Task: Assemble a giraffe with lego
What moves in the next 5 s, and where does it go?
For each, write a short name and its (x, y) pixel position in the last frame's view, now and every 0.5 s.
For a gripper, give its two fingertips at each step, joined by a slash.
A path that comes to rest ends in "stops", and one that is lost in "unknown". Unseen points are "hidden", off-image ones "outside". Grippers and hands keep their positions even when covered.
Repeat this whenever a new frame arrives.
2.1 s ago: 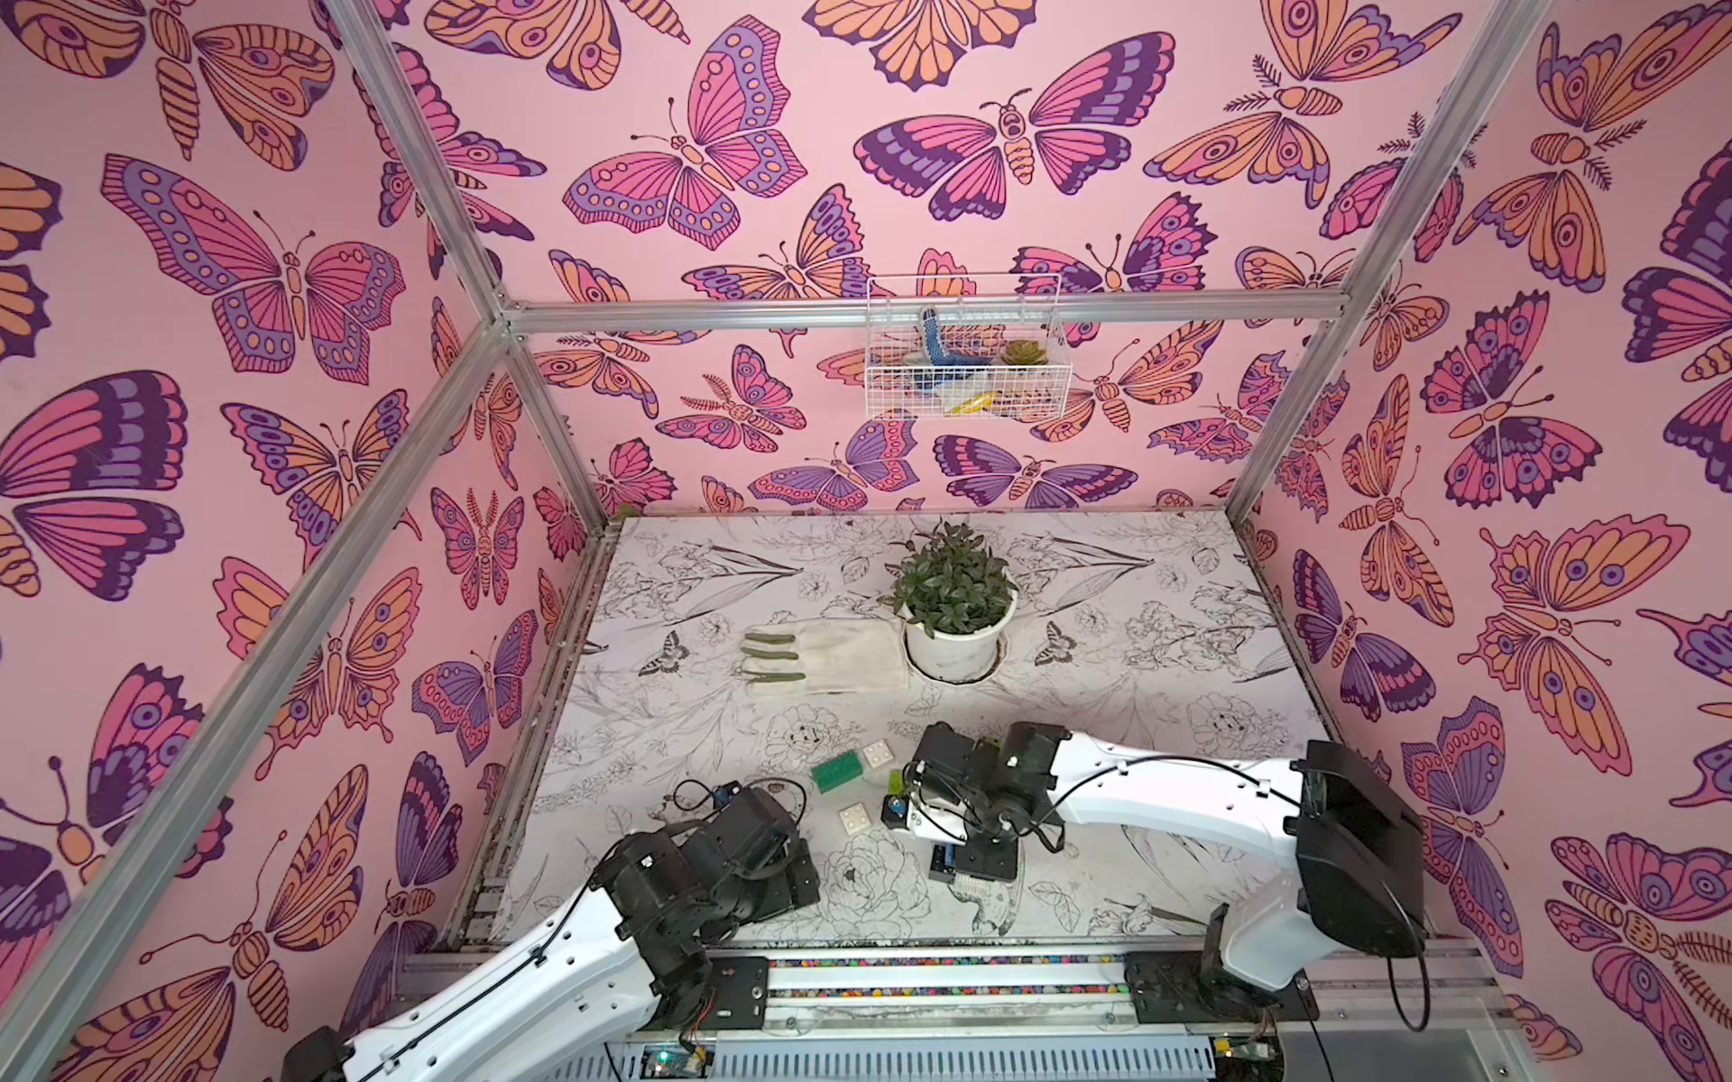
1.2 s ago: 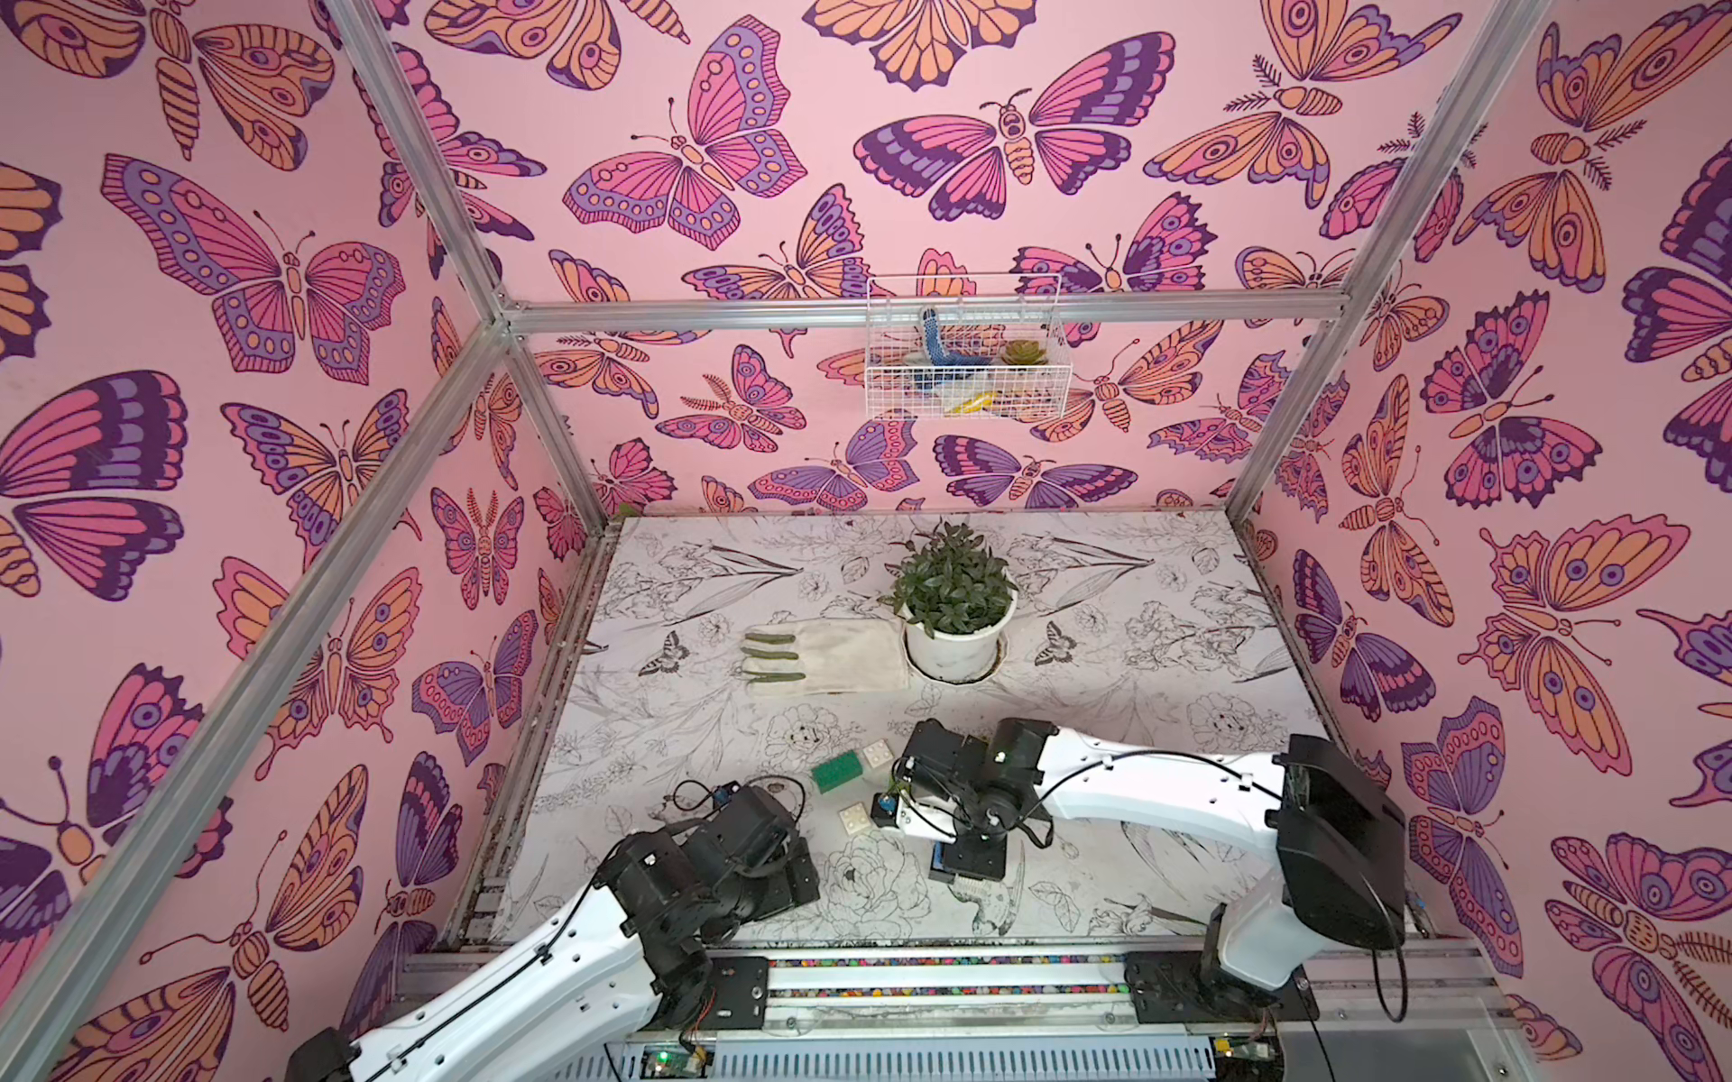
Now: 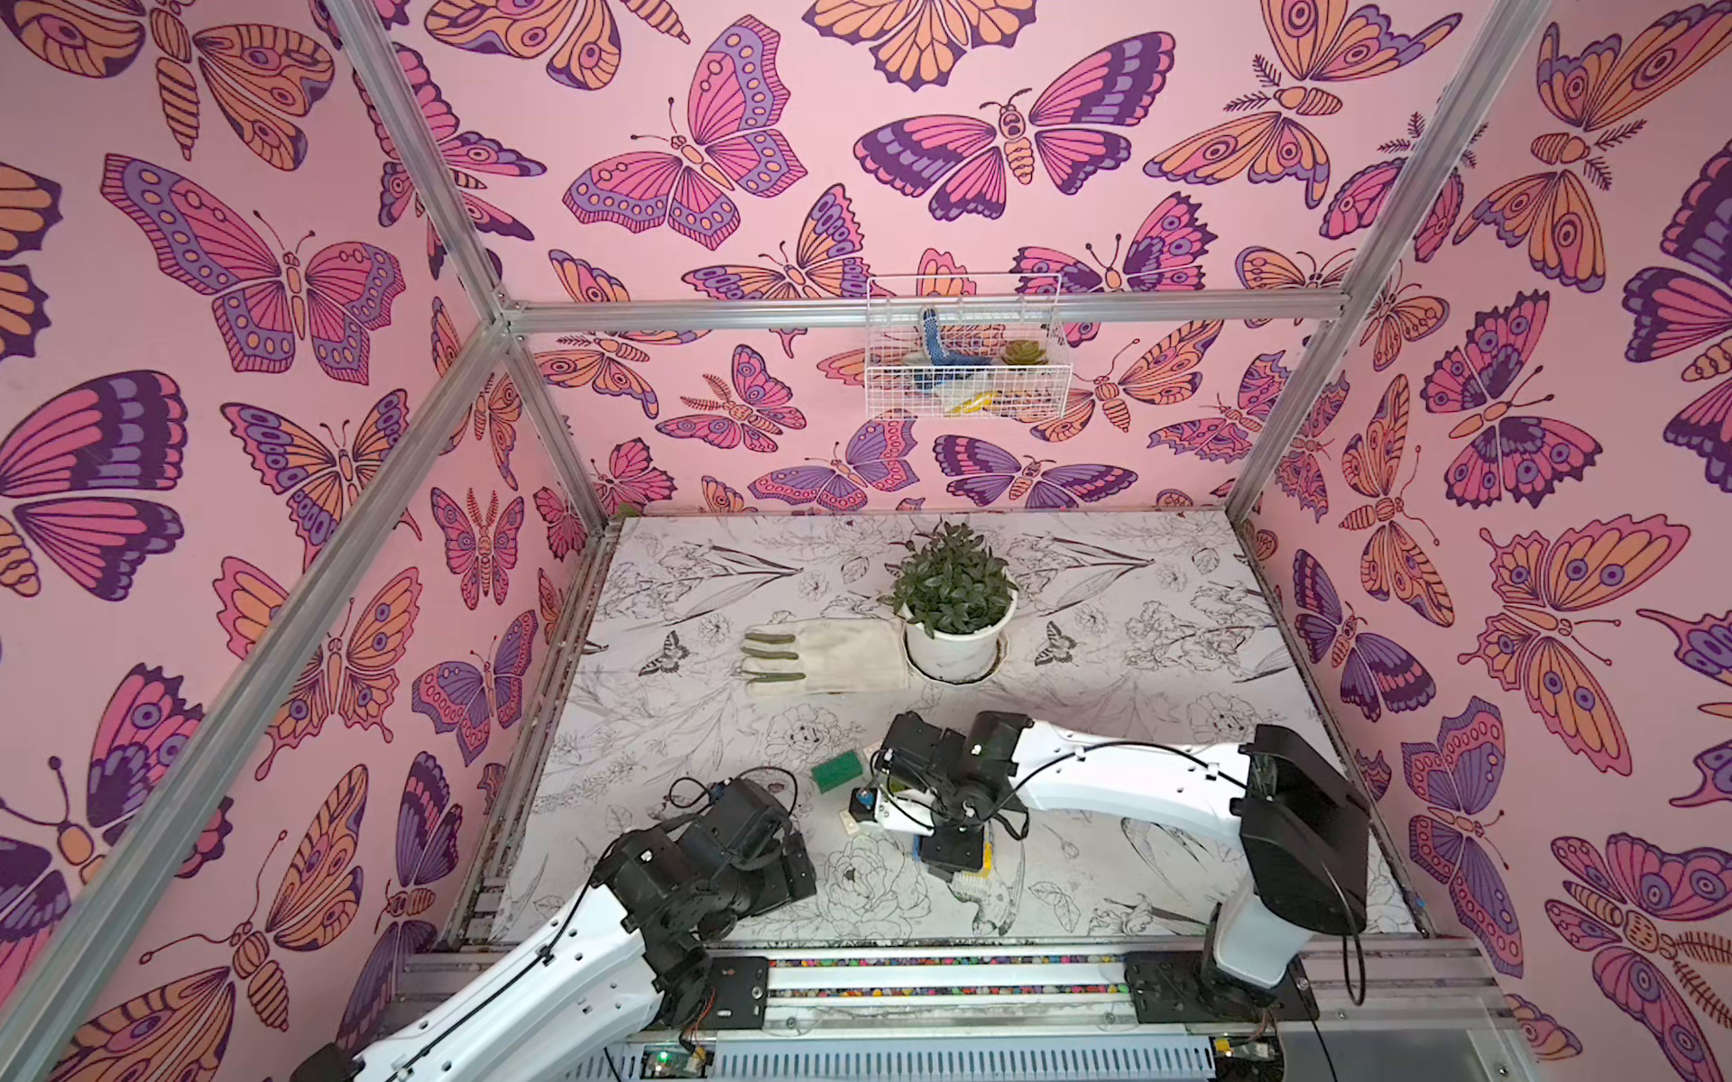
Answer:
blue lego brick: (923, 844) (915, 843) (905, 840) (903, 834) (901, 824) (944, 828) (992, 802) (1021, 782) stops
robot's left gripper: (743, 903)/(812, 873) (743, 904)/(812, 873) (743, 906)/(813, 875) (743, 906)/(813, 876) (747, 904)/(816, 874) (766, 893)/(835, 869) (839, 856)/(908, 841) (908, 838)/(972, 832) (910, 850)/(973, 850) (907, 850)/(958, 850) (901, 851)/(954, 851)
robot's right gripper: (933, 862)/(935, 838) (915, 857)/(918, 833) (909, 856)/(912, 832) (904, 851)/(908, 827) (901, 839)/(906, 816) (959, 853)/(965, 829) (994, 816)/(1007, 795) (1025, 792)/(1045, 781) stops

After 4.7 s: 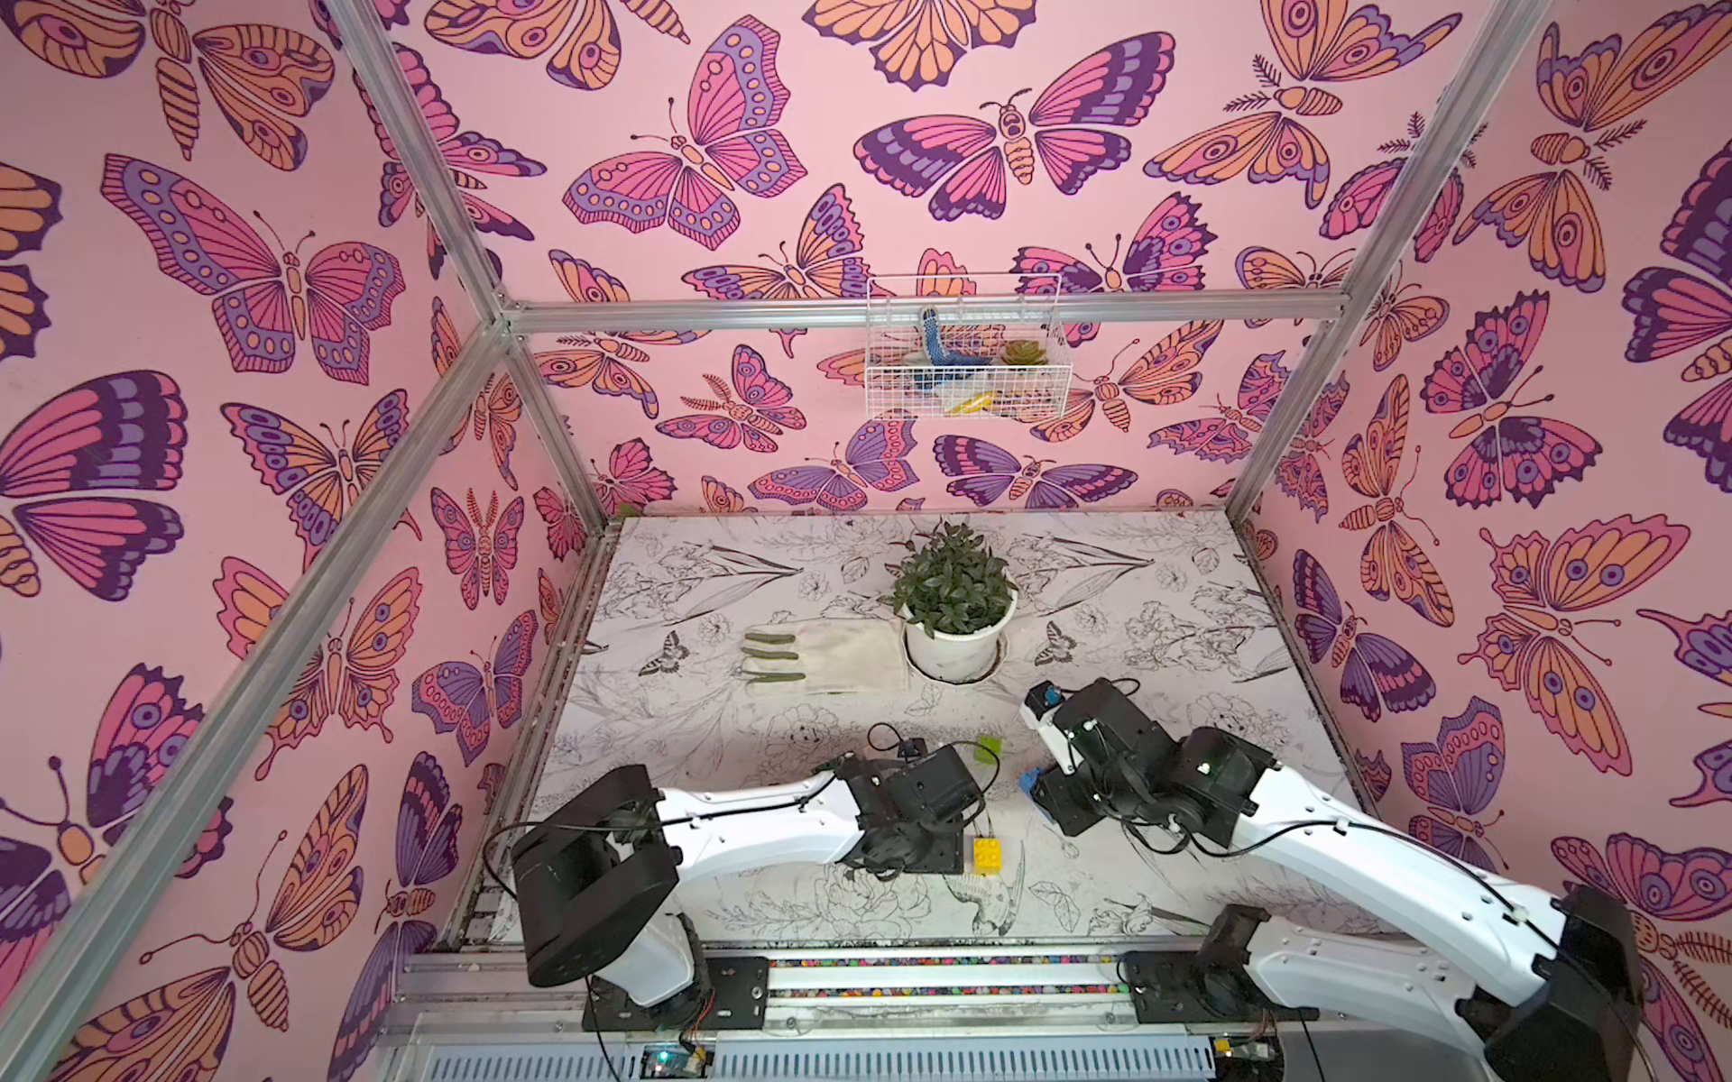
blue lego brick: (1034, 782) (1028, 790) (1016, 798) (1008, 801) (1006, 801) (1001, 799) (999, 798) (999, 798) (994, 808) (987, 825) (980, 841)
robot's left gripper: (904, 853)/(956, 853) (902, 841)/(955, 841) (860, 860)/(906, 852) (875, 859)/(920, 850) (886, 856)/(931, 848) (883, 860)/(928, 851) (882, 864)/(927, 855) (885, 867)/(930, 860) (890, 867)/(936, 860) (883, 867)/(931, 859) (823, 870)/(868, 853)
robot's right gripper: (1034, 795)/(1054, 784) (1027, 805)/(1045, 792) (1009, 815)/(1025, 799) (1008, 816)/(1023, 799) (1007, 816)/(1021, 799) (1003, 817)/(1017, 800) (1000, 813)/(1013, 796) (1000, 813)/(1013, 796) (1000, 813)/(1014, 795) (998, 818)/(1010, 799) (985, 861)/(988, 835)

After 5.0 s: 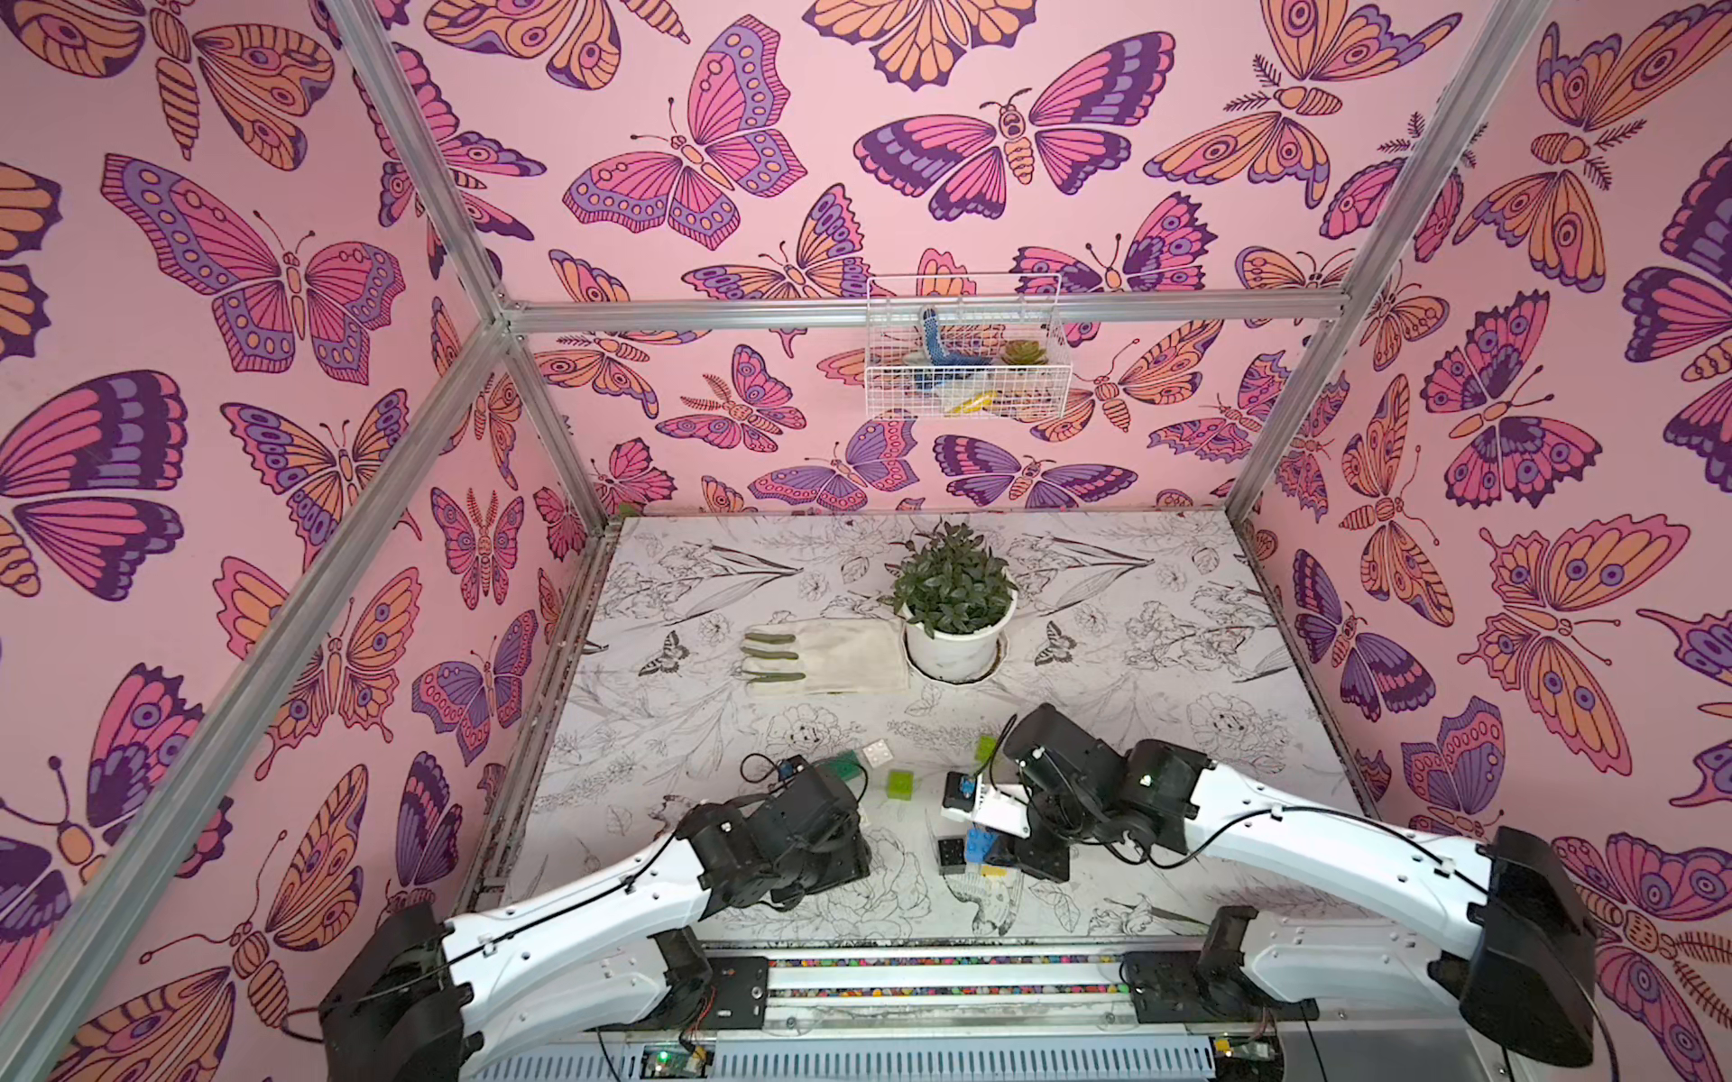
robot's left gripper: (823, 870)/(868, 853) (810, 879)/(857, 863) (814, 882)/(862, 867) (822, 881)/(869, 866) (826, 878)/(874, 865) (831, 874)/(878, 860) (839, 865)/(887, 852) (857, 857)/(903, 844) stops

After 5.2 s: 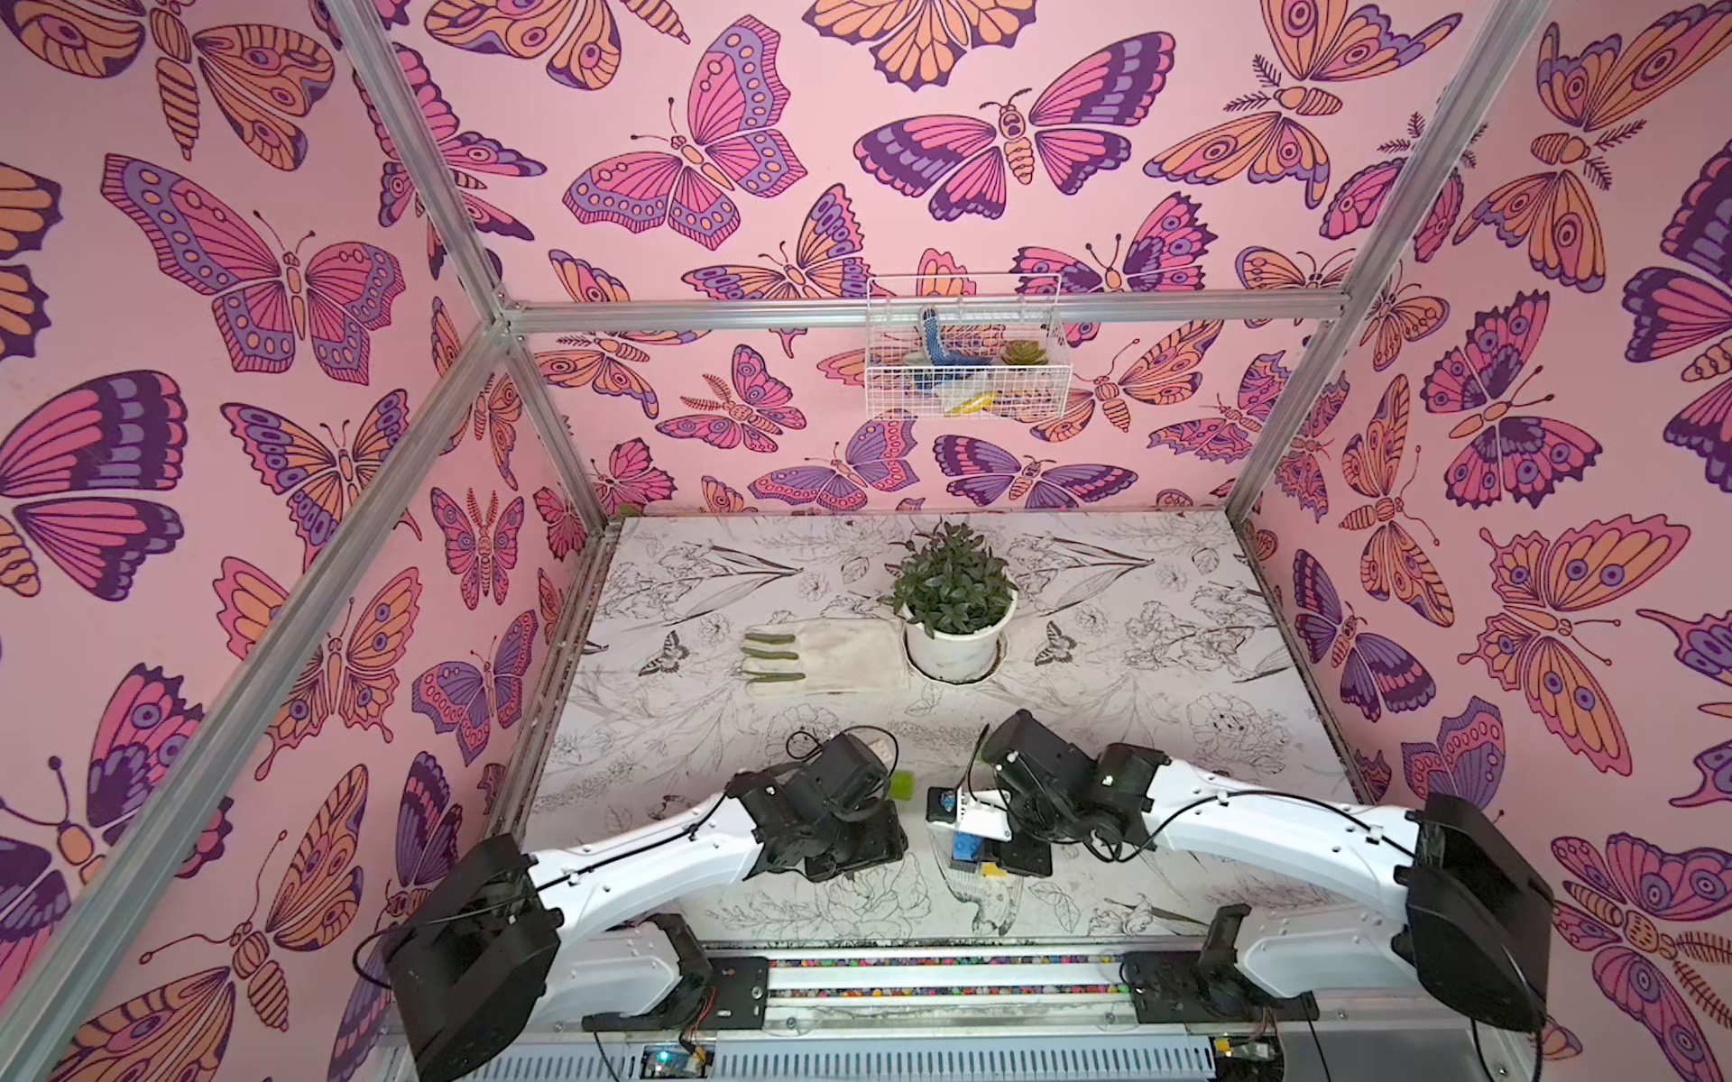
blue lego brick: (966, 841) (966, 844) (979, 823) (991, 802) (1004, 786) (1018, 776) (1031, 766) stops
robot's left gripper: (860, 856)/(906, 843) (860, 854)/(905, 841) (858, 852)/(903, 838) (859, 850)/(917, 834) (908, 830)/(967, 822) (932, 837)/(987, 834) (938, 844)/(986, 844) (923, 843)/(970, 843) (929, 834)/(975, 831) (944, 839)/(990, 835) (946, 844)/(990, 840)
robot's right gripper: (974, 858)/(974, 833) (969, 859)/(970, 834) (976, 856)/(979, 832) (985, 834)/(991, 810) (1009, 793)/(1022, 774) (1027, 788)/(1044, 771) (1032, 783)/(1049, 767) (1031, 784)/(1048, 768) (1031, 795)/(1049, 781) stops

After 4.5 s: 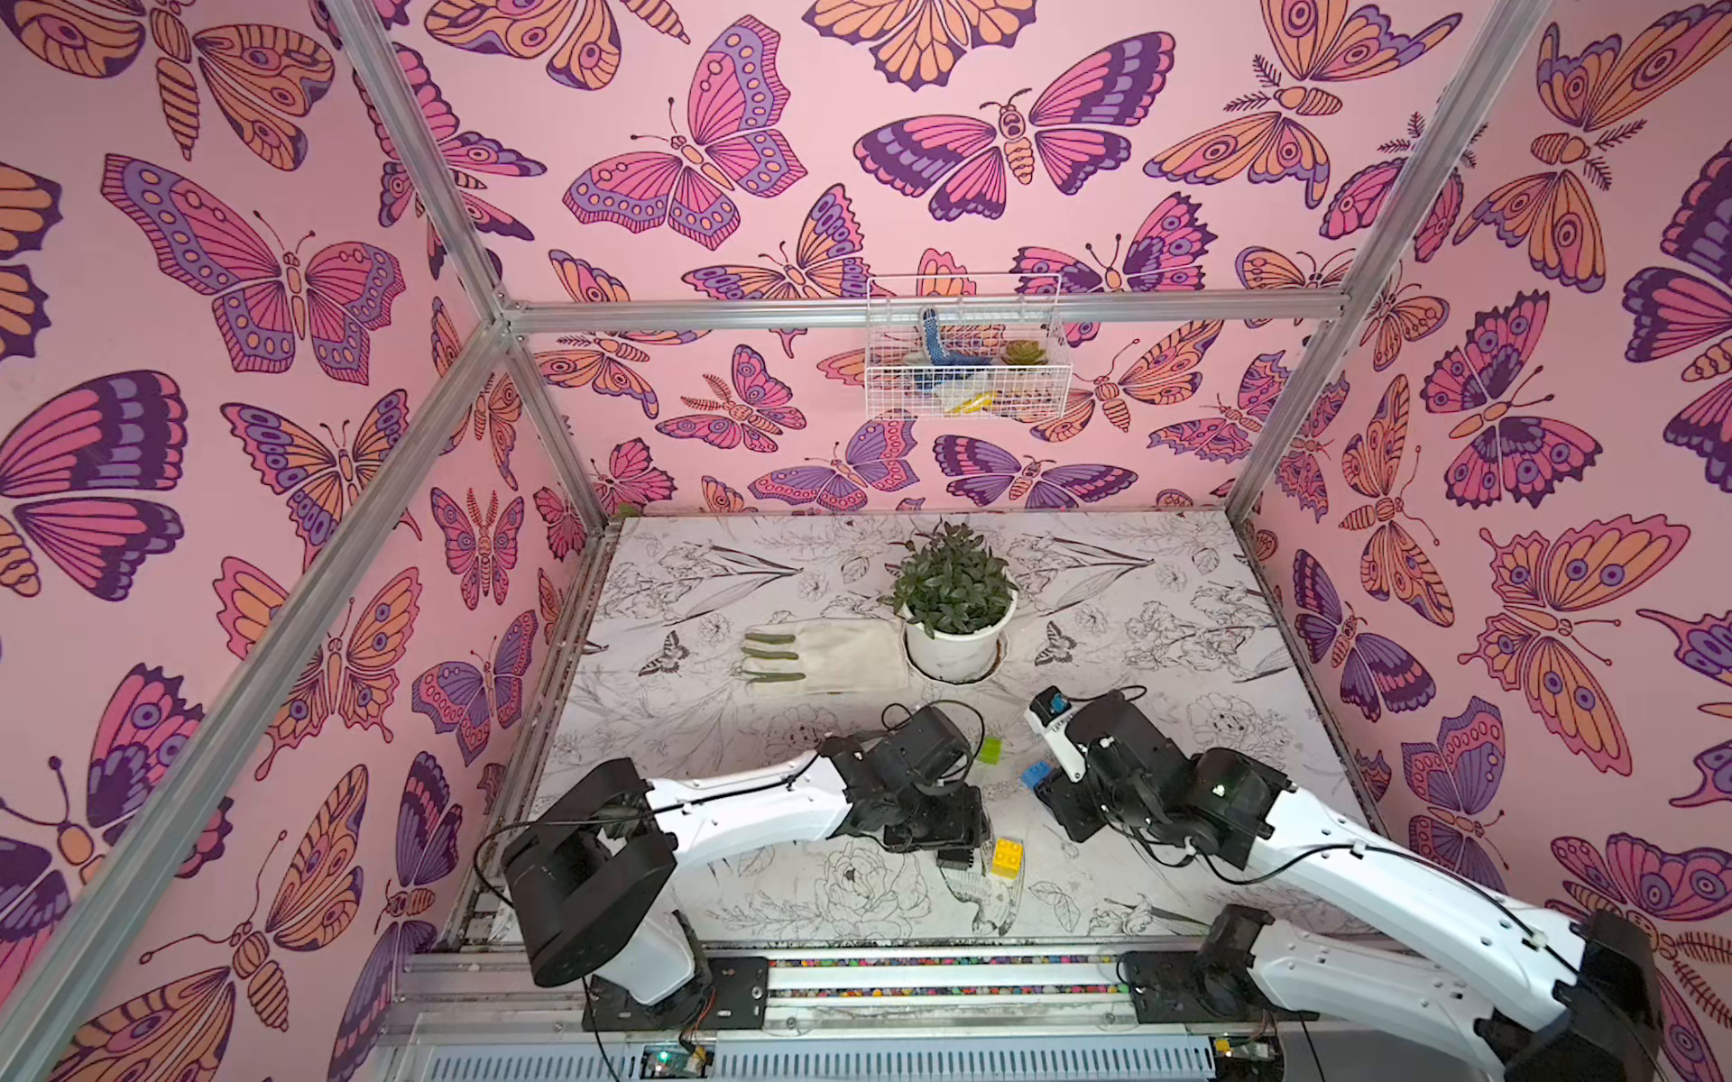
robot's left gripper: (944, 839)/(990, 835) (946, 844)/(990, 840) (921, 861)/(965, 855) (898, 860)/(944, 855) (898, 856)/(944, 852) (895, 854)/(941, 849) (863, 860)/(909, 854) (897, 825)/(945, 824) (884, 832)/(932, 834) (864, 824)/(913, 824) (906, 822)/(960, 825)
robot's right gripper: (1039, 791)/(1058, 779) (1041, 787)/(1061, 775) (1038, 782)/(1057, 771) (1036, 781)/(1055, 769) (1033, 783)/(1052, 772) (1033, 783)/(1052, 771) (1031, 785)/(1050, 771) (1034, 796)/(1053, 786) (1036, 794)/(1057, 789) (1023, 792)/(1060, 786) (1048, 783)/(1115, 783)

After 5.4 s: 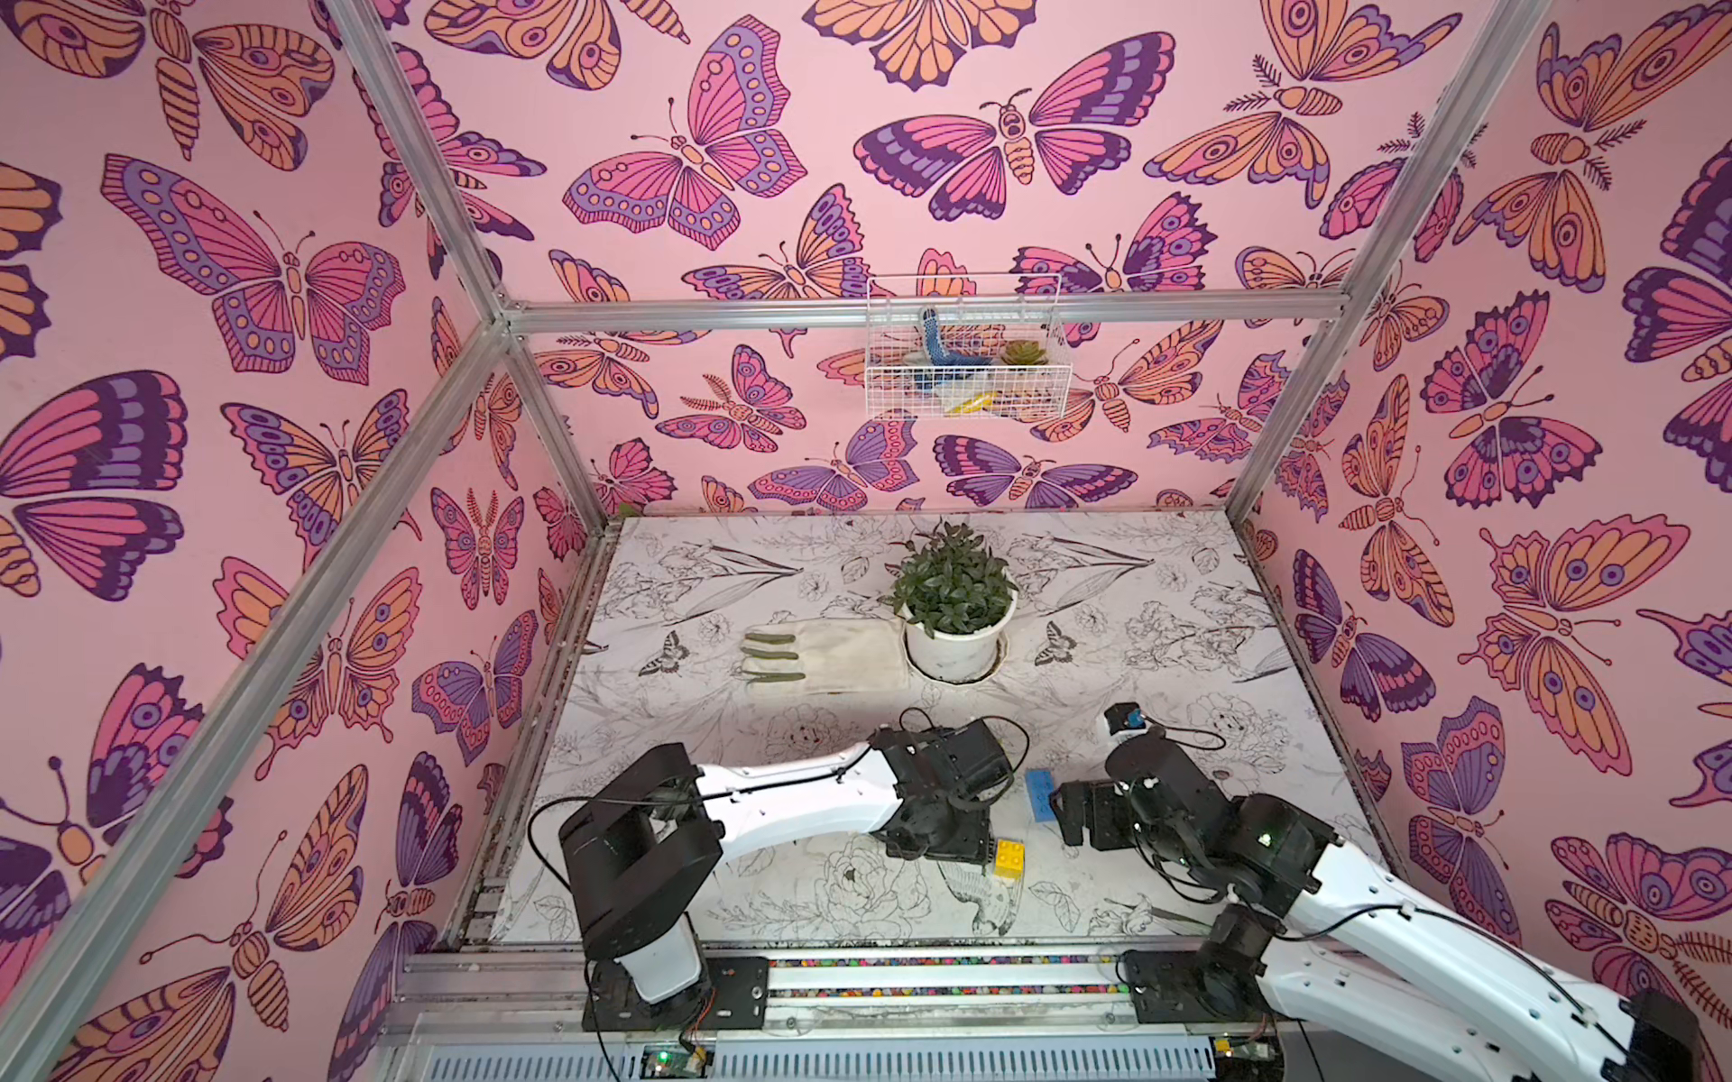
black lego brick: (977, 847) hidden hidden hidden hidden (947, 833) (958, 831) (961, 837) (959, 836) (954, 831) (950, 825)
robot's left gripper: (923, 845)/(979, 849) (932, 850)/(991, 854) (940, 847)/(996, 851) (953, 846)/(999, 849) (948, 852)/(979, 853) (924, 842)/(947, 833) (944, 829)/(960, 819) stops
robot's right gripper: (1053, 801)/(1122, 797) (1056, 795)/(1125, 792) (1059, 794)/(1129, 791) (1059, 794)/(1129, 791) (1060, 794)/(1130, 789) (1039, 803)/(1099, 772) (977, 873)/(997, 799) (960, 867)/(966, 794) (958, 859)/(960, 811) (950, 848)/(954, 807) (950, 838)/(953, 811)

